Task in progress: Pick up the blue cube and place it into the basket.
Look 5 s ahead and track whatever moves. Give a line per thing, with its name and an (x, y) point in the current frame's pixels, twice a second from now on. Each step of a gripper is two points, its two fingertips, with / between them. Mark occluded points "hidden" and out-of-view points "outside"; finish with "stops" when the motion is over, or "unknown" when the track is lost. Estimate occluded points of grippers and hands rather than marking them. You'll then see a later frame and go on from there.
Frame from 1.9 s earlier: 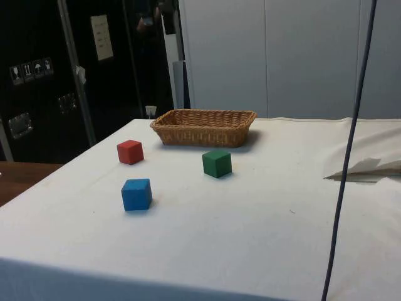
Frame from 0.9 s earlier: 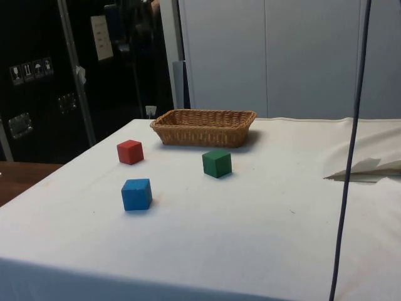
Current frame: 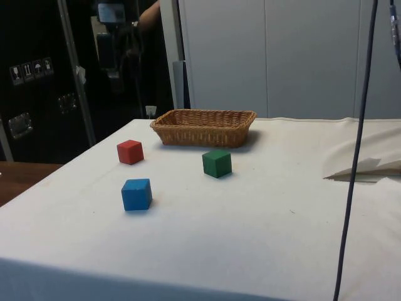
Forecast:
robot gripper: (118, 92)/(135, 78) (115, 110)/(132, 95) (113, 117)/(129, 102) (112, 136)/(127, 120) (114, 155)/(129, 136) (119, 172)/(131, 152) (124, 185)/(136, 165) (130, 198)/(141, 177) (132, 201)/(142, 180) (134, 202)/(142, 184) (136, 203)/(141, 189)

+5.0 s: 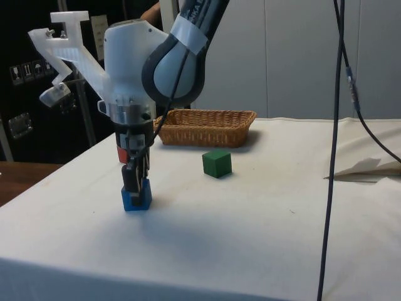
blue cube: (137, 195) (137, 195) (135, 192) (134, 177) (134, 161) (135, 146) (137, 129) (140, 113) (144, 100) (149, 90) (155, 83)
robot gripper: (136, 203)/(141, 189) (136, 203)/(141, 189) (135, 201)/(140, 186) (134, 185)/(139, 171) (133, 169)/(138, 157) (134, 153)/(139, 142) (136, 135)/(141, 125) (138, 120)/(143, 110) (141, 107)/(147, 97) (146, 96)/(152, 87) (153, 90)/(159, 82)

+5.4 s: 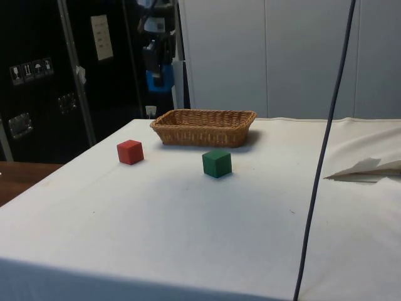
blue cube: (160, 78) (167, 74) (175, 71) (179, 70) (186, 73) (191, 78) (196, 83) (200, 90) (202, 101) (202, 109) (202, 116)
robot gripper: (158, 85)/(164, 77) (165, 80)/(171, 73) (172, 77)/(179, 70) (177, 76)/(183, 69) (183, 78)/(190, 72) (188, 83)/(195, 77) (192, 89)/(199, 82) (197, 95)/(204, 89) (199, 107)/(206, 100) (199, 114)/(206, 108) (198, 121)/(206, 115)

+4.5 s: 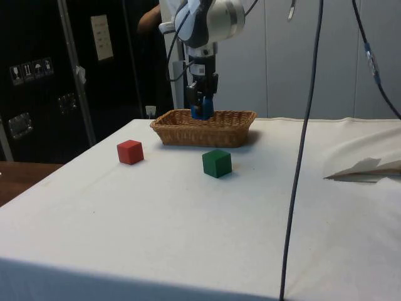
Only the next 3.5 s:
blue cube: (202, 109) (202, 116) (202, 121) stops
robot gripper: (199, 114)/(206, 108) (198, 121)/(206, 115) (197, 125)/(207, 118) (194, 124)/(208, 115) (188, 117)/(205, 108) (181, 106)/(199, 97) (173, 99)/(192, 91) (165, 96)/(185, 88)

